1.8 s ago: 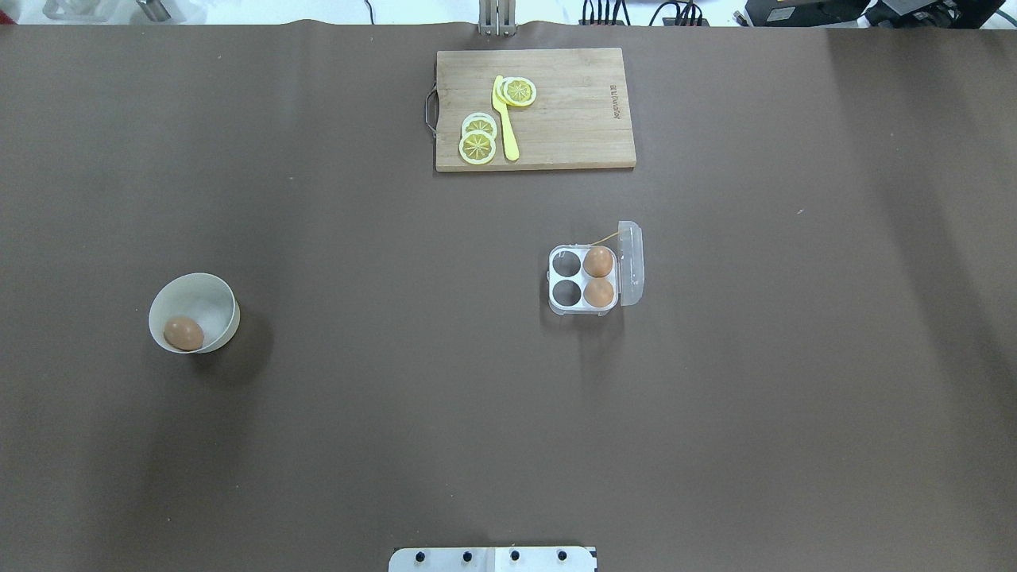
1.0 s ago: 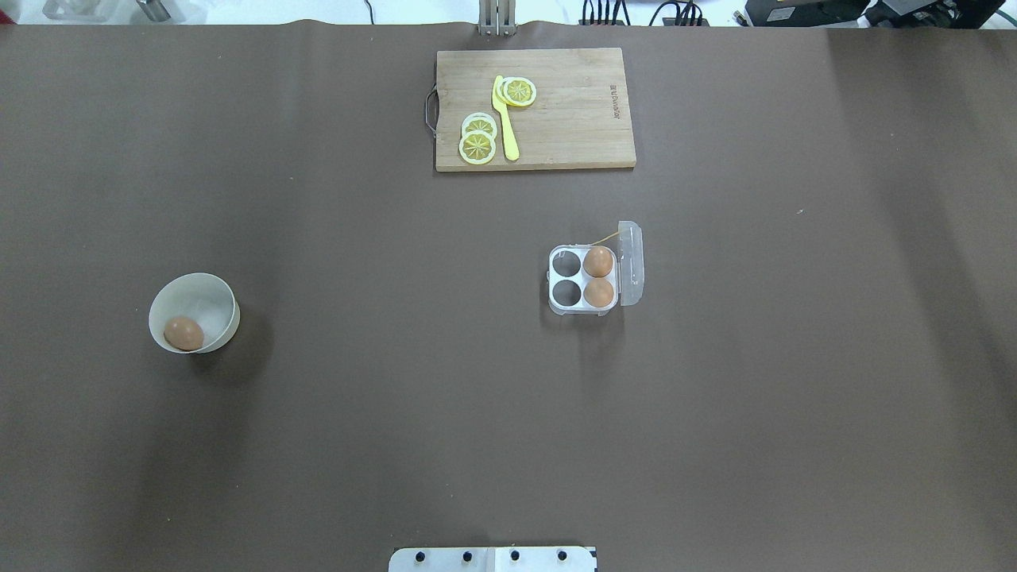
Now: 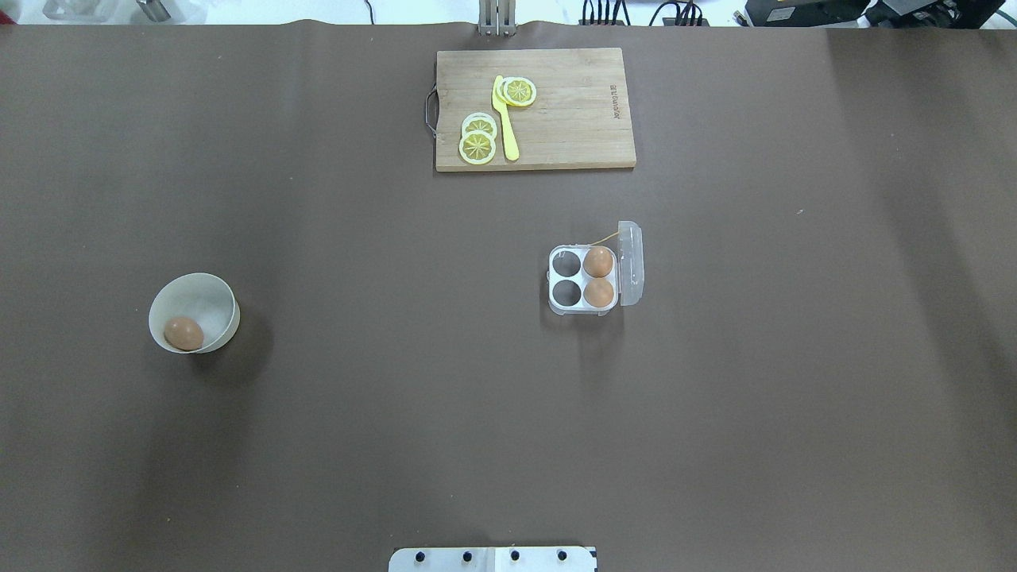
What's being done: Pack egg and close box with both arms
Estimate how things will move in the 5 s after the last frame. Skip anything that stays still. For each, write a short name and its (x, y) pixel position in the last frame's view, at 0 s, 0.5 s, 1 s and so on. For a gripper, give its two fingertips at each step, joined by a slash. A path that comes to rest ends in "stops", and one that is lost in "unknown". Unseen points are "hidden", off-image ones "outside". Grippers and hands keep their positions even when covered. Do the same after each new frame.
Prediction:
robot's left gripper: outside outside outside outside (58, 286)/(121, 261) (142, 316)/(193, 293) (166, 335)/(211, 316) (166, 335)/(208, 317) (169, 333)/(208, 316) (170, 336)/(212, 318) (172, 341)/(215, 323)

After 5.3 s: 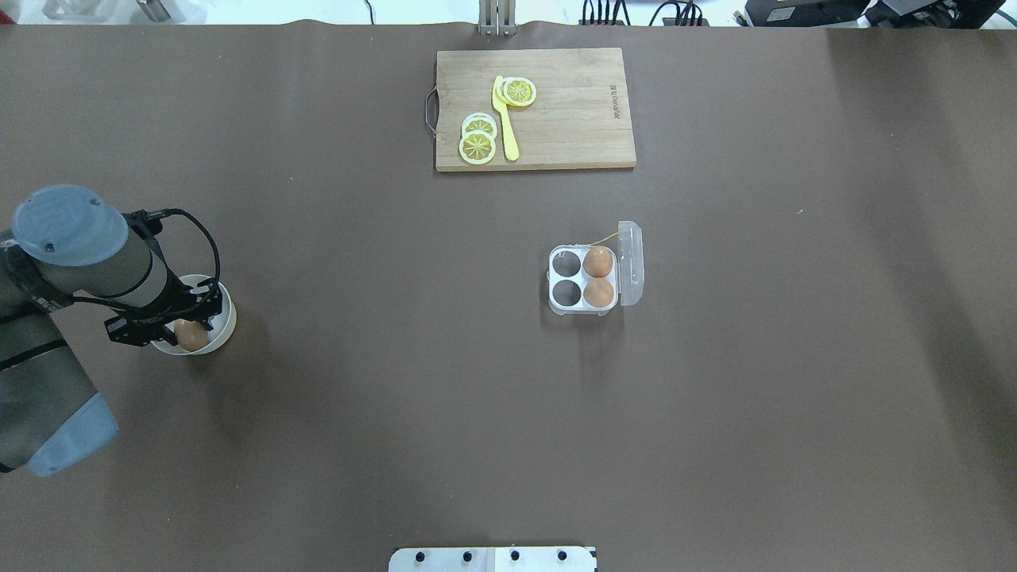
brown egg: (191, 334) (204, 332) (283, 290) (371, 243) (448, 212) (500, 217) (540, 246) (554, 262) (564, 272) (570, 277) (567, 289)
robot's left gripper: (178, 340)/(213, 326) (193, 340)/(224, 327) (229, 281)/(259, 267) (330, 235)/(362, 224) (442, 192)/(470, 190) (490, 221)/(516, 229) (531, 240)/(558, 251) (547, 260)/(574, 273) (559, 266)/(586, 279) (563, 266)/(590, 279) (559, 264)/(601, 284)

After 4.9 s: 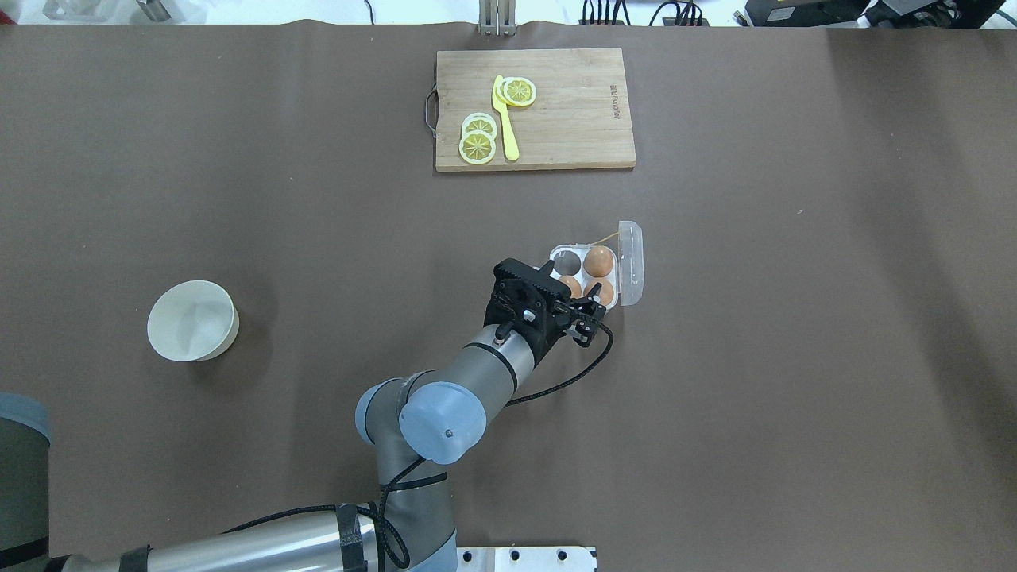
robot's left gripper: (564, 265)/(597, 281) (559, 258)/(614, 285) (534, 207)/(587, 226) (388, 176)/(405, 176) (157, 174)/(157, 174) (27, 223)/(27, 223) outside outside outside outside outside
robot's right gripper: outside outside outside outside (975, 172)/outside (812, 210)/(869, 210) (716, 239)/(772, 242) (690, 257)/(714, 260) (676, 264)/(676, 264) (639, 266)/(639, 266) (598, 261)/(598, 261)

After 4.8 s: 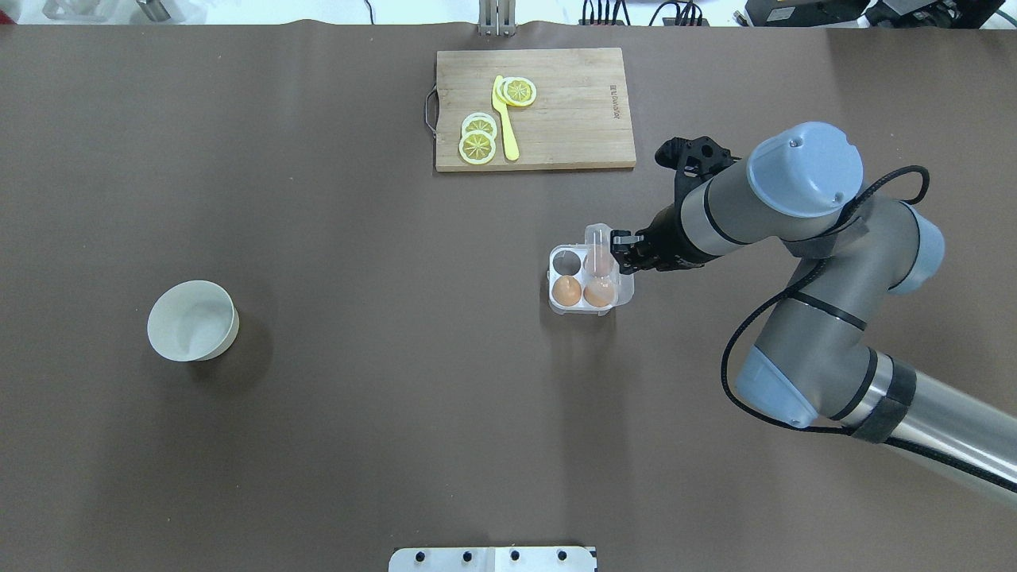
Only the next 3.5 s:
robot's right gripper: (616, 263)/(616, 263) (608, 246)/(608, 246) (759, 185)/(796, 194) (919, 183)/(977, 184) outside outside outside outside

